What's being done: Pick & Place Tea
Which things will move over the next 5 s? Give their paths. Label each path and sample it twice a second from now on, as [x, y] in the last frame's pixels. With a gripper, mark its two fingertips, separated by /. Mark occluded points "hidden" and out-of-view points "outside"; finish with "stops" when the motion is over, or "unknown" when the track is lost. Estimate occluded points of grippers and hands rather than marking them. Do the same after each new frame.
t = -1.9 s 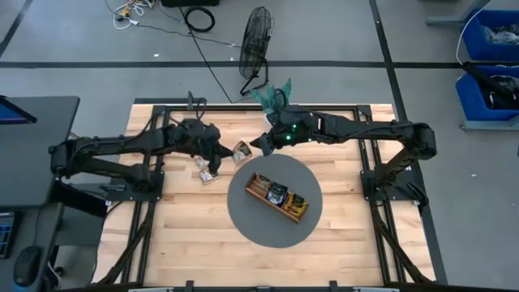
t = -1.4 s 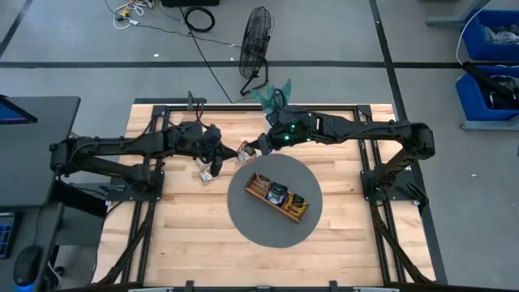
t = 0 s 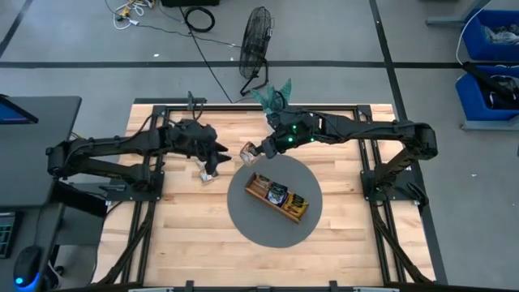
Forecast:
brown and white tea packet: [250, 153] [259, 173] [259, 180] stops
robot's left gripper: [228, 151]/[231, 158] [225, 153]/[228, 161] [222, 153]/[225, 162] [221, 153]/[224, 161] [221, 153]/[224, 161] [221, 153]/[224, 161] [211, 154]/[216, 162] [198, 155]/[204, 157] [189, 156]/[197, 157] [193, 162]/[200, 164] [196, 164]/[199, 165]
robot's right gripper: [255, 150]/[255, 150] [263, 168]/[263, 168] [263, 177]/[263, 177] [266, 178]/[266, 178] [265, 181]/[265, 181] [263, 180]/[266, 177] [258, 174]/[262, 169] [256, 170]/[259, 165] stops

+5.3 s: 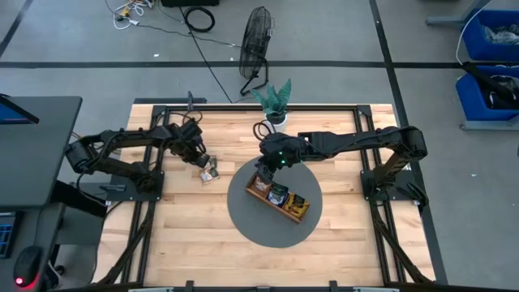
brown and white tea packet: [208, 164] [219, 146] [229, 127] [232, 129] [236, 130] [239, 134] [253, 156] [258, 179] [263, 182] stops
robot's left gripper: [200, 164]/[200, 164] [211, 145]/[211, 146] [221, 130]/[221, 130] [228, 130]/[228, 130] [229, 132]/[229, 132] [229, 131]/[230, 132] [223, 134]/[227, 140] [216, 139]/[220, 146] stops
robot's right gripper: [255, 166]/[259, 161] [249, 160]/[253, 156] [242, 140]/[246, 138] [242, 128]/[245, 127] [243, 131]/[243, 131] [243, 134]/[243, 134] [260, 151]/[260, 151] [262, 175]/[262, 175] [266, 182]/[266, 182] stops

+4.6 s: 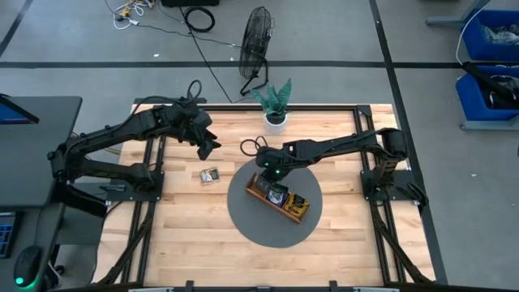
brown and white tea packet: [209, 175] [209, 175] [209, 175] [209, 175] [209, 175] [209, 175] [209, 175] [216, 170] [227, 159] [237, 151] [240, 150]
robot's left gripper: [216, 139]/[220, 146] [216, 139]/[220, 146] [216, 139]/[220, 146] [214, 141]/[218, 148] [204, 162]/[209, 168] [198, 171]/[204, 176] [199, 173]/[203, 177] [207, 170]/[207, 170] [218, 159]/[218, 159] [229, 152]/[229, 152] [231, 151]/[231, 151]
robot's right gripper: [264, 181]/[264, 181] [263, 179]/[263, 179] [262, 183]/[262, 183] [263, 181]/[266, 178] [259, 169]/[263, 166] [259, 165]/[262, 161] [259, 164]/[262, 161] [257, 162]/[261, 159] [255, 158]/[258, 155] [246, 149]/[249, 147] [244, 149]/[247, 147]

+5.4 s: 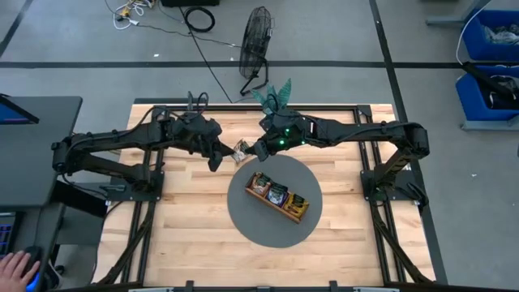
brown and white tea packet: [241, 151] [256, 156] [258, 169] [258, 177] [259, 183] hidden hidden hidden hidden [261, 182] [261, 182]
robot's left gripper: [233, 153]/[233, 153] [225, 152]/[227, 157] [217, 139]/[221, 144] [213, 136]/[217, 141] [213, 136]/[217, 141] [213, 136]/[217, 141] [213, 137]/[217, 142] [214, 128]/[217, 133] [200, 139]/[200, 140] [198, 154]/[198, 154] [201, 157]/[201, 157]
robot's right gripper: [245, 151]/[245, 151] [259, 156]/[259, 156] [261, 168]/[261, 168] [260, 181]/[260, 181] [261, 184]/[261, 184] [260, 188]/[260, 188] [257, 189]/[259, 186] [244, 186]/[247, 181] [246, 171]/[246, 171] [243, 173]/[243, 173] [272, 172]/[272, 172]

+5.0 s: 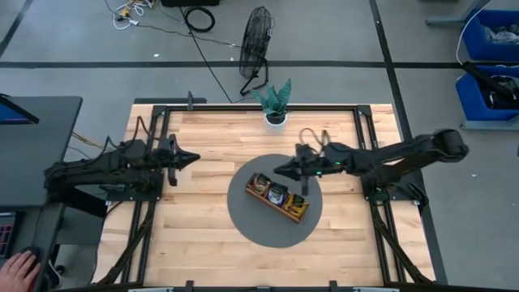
robot's right gripper: [272, 172]/[272, 172] [302, 174]/[302, 174] [316, 174]/[316, 174] [323, 170]/[323, 170] [321, 168]/[321, 168] stops

